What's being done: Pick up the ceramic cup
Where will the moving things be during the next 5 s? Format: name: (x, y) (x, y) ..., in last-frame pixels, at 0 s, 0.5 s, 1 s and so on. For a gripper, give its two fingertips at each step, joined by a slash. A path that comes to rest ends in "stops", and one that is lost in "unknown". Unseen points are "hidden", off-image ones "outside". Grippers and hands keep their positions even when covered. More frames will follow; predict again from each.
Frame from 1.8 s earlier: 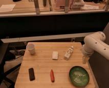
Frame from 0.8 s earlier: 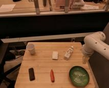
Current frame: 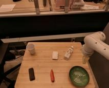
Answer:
robot's right gripper: (84, 63)/(81, 51) (84, 63)/(81, 51) (84, 63)/(81, 51) (79, 59)/(75, 47) (72, 56)/(68, 44) (67, 52)/(62, 41) (62, 50)/(56, 40) (58, 48)/(51, 39) (53, 47)/(46, 38) (50, 46)/(42, 38) (48, 45)/(39, 37)

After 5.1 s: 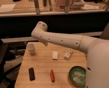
robot's right gripper: (47, 45)/(39, 37) (45, 44)/(35, 37) (43, 44)/(33, 37) (41, 44)/(31, 38) (39, 45)/(29, 40) (39, 46)/(29, 41) (39, 47)/(29, 43) (38, 48)/(29, 44) (38, 50)/(29, 46) (38, 51)/(29, 47) (38, 52)/(29, 48)

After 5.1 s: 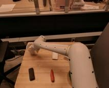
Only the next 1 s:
robot's right gripper: (37, 52)/(30, 48) (35, 50)/(34, 49) (35, 49)/(35, 48)

